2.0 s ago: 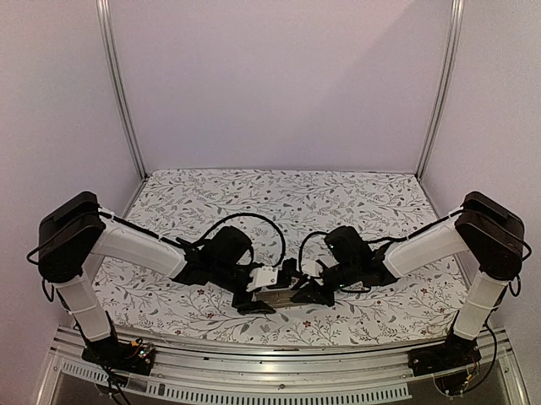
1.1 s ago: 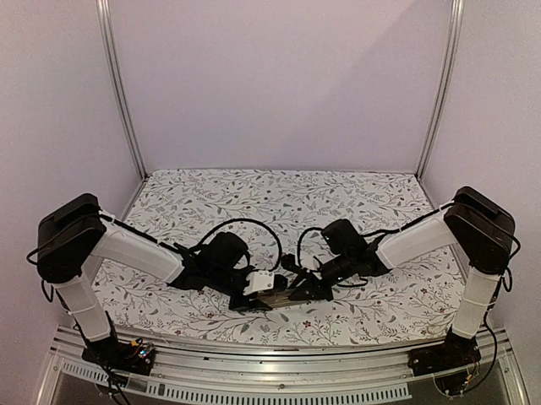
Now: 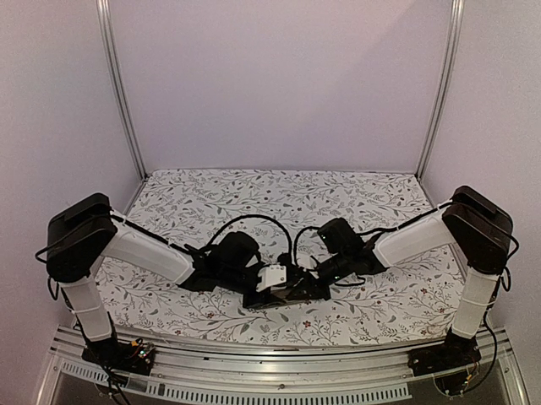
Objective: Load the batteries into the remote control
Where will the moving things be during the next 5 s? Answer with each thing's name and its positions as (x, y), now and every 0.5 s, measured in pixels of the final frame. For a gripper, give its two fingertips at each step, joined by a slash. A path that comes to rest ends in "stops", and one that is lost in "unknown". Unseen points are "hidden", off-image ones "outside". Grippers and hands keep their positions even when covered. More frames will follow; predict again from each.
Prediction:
robot's right gripper: (288, 297)/(287, 291) (288, 297)/(288, 291) (288, 297)/(288, 291) (288, 298)/(288, 292) (288, 298)/(288, 292) (288, 300)/(289, 289) (293, 297)/(294, 285) (302, 287)/(305, 276) (313, 273)/(319, 273) (299, 287)/(305, 287) (299, 291)/(300, 291)

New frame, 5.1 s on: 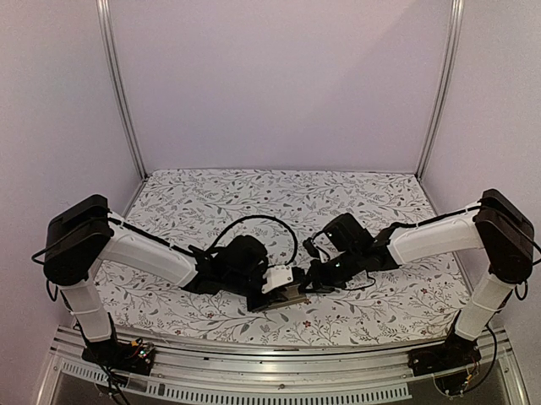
robot's left gripper: (283, 291)/(284, 298) (283, 291)/(284, 299) (280, 287)/(283, 304) (275, 289)/(278, 309) (277, 286)/(280, 306) (282, 288)/(284, 296) (282, 288)/(283, 296) (266, 271)/(268, 280) (264, 273)/(267, 282) (261, 265)/(266, 282) (208, 202)/(232, 226)
robot's right gripper: (299, 291)/(300, 291) (300, 291)/(300, 291) (298, 291)/(299, 291) (298, 291)/(299, 292) (299, 293)/(299, 293) (298, 292)/(300, 292) (300, 284)/(301, 284) (287, 283)/(287, 283) (288, 294)/(288, 294) (276, 281)/(292, 274) (265, 292)/(271, 262)

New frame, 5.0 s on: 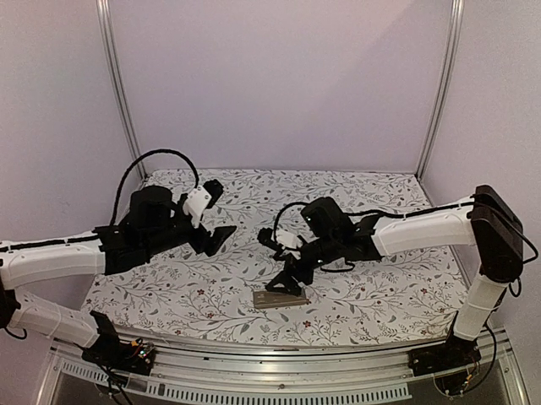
white remote control: (280, 298) (280, 298) (278, 296) (278, 250) (279, 162) (272, 161) (269, 166) (265, 166) (260, 168) (249, 174) (236, 182)
robot's left gripper: (213, 205)/(236, 230) (204, 204)/(229, 227) (204, 204)/(229, 226) (199, 194)/(225, 215) (232, 167)/(260, 185) (249, 156)/(274, 169) (250, 160)/(276, 175) (254, 163)/(276, 178) (261, 168)/(269, 174) (249, 178)/(256, 184) (232, 182)/(238, 189)
robot's right gripper: (267, 290)/(274, 260) (260, 317)/(260, 287) (260, 308)/(261, 292) (254, 257)/(261, 244) (266, 137)/(281, 136) (260, 137)/(277, 135) (254, 147)/(270, 141) (251, 151)/(266, 143) (253, 149)/(268, 141) (246, 156)/(277, 141) (287, 149)/(307, 141)

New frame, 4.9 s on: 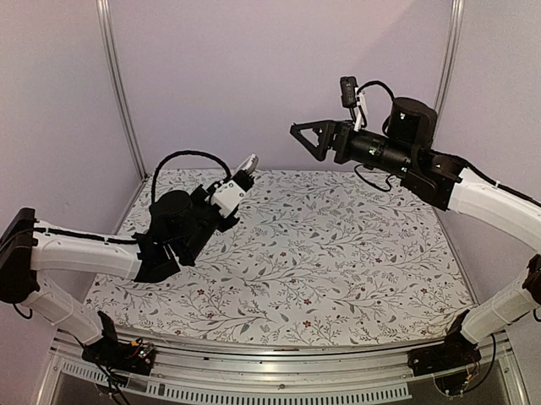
white remote control: (234, 179) (248, 199) (255, 203) (255, 203) (256, 206) (266, 229) (273, 276) (265, 289) stops
robot's left gripper: (231, 179)/(237, 185) (243, 194)/(246, 201) (248, 199)/(251, 207) (248, 200)/(251, 207) (245, 199)/(256, 227) (232, 207)/(248, 241) (205, 187)/(230, 217) (208, 190)/(232, 220) (209, 190)/(232, 221) (182, 178)/(213, 199) (133, 186)/(164, 182)
robot's right gripper: (290, 132)/(312, 130) (285, 205)/(298, 173) (270, 213)/(278, 188) (267, 213)/(273, 197) (270, 212)/(276, 197) (280, 228)/(285, 215) (284, 282)/(285, 269) (281, 295)/(280, 282) (280, 303)/(279, 276) (295, 241)/(306, 218) (389, 199)/(412, 205)

